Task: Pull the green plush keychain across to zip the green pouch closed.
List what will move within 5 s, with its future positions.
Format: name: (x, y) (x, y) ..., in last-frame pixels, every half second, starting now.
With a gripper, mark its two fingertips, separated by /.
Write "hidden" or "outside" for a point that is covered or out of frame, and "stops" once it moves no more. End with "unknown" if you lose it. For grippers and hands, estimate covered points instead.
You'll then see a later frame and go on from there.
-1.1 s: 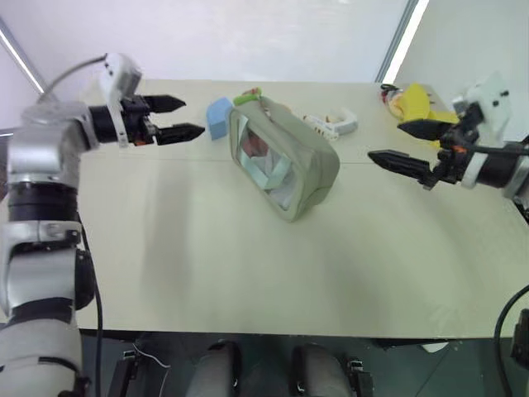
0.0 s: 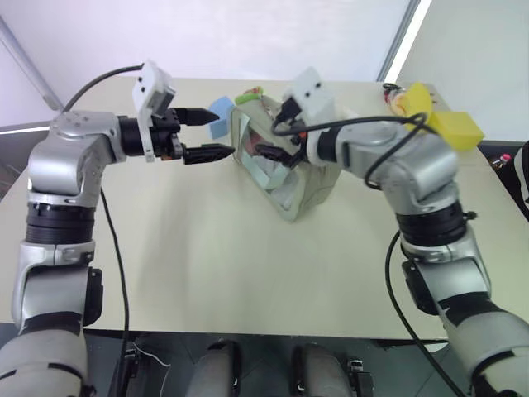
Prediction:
green zip pouch: (283, 157) (278, 157) (274, 156) (273, 171) stops
green plush keychain: (250, 96) (234, 106) (215, 118) (214, 135) (214, 135) (215, 137) (225, 140) (240, 138) (255, 137) (268, 137) (264, 138)
left gripper: (220, 117)/(236, 150) (206, 115)/(224, 146) (191, 107)/(212, 137) (188, 106)/(210, 134) (180, 107)/(203, 134) (183, 112)/(203, 137) (209, 119)/(223, 139) (231, 122)/(238, 134) (240, 123)/(243, 133) (196, 115)/(209, 149) (214, 153)/(222, 165)
right gripper: (275, 122)/(253, 147) (271, 128)/(259, 144) (272, 125)/(268, 132) (278, 135)/(275, 155) (296, 137)/(292, 168) (315, 159)/(310, 180) (314, 169)/(310, 178) (313, 166)/(309, 175) (312, 163)/(308, 172) stops

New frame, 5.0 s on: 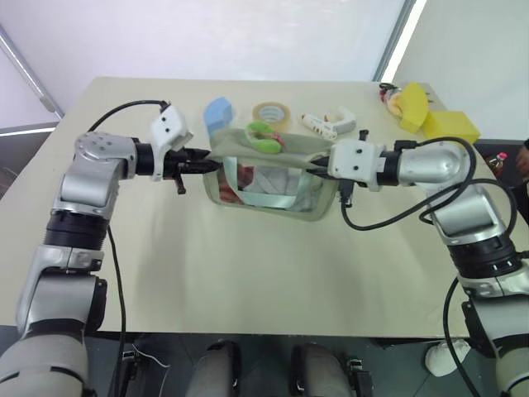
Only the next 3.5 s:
green zip pouch: (271, 173) (272, 173) (274, 173) (275, 171) (279, 166) (281, 174) stops
green plush keychain: (264, 138) (265, 137) (265, 135) (290, 130) (391, 110) hidden hidden (345, 197)
left gripper: (214, 153)/(222, 165) (214, 155)/(224, 165) (215, 156)/(224, 165) (216, 156)/(225, 165) (219, 157)/(228, 166) (221, 161)/(230, 170) (206, 148)/(219, 165) (188, 131)/(207, 158)
right gripper: (309, 161)/(306, 170) (287, 143)/(281, 160) (265, 127)/(257, 150) (292, 131)/(286, 141) (384, 125)/(379, 132) (344, 191)/(340, 198) (354, 171)/(341, 189) (369, 139)/(343, 174)

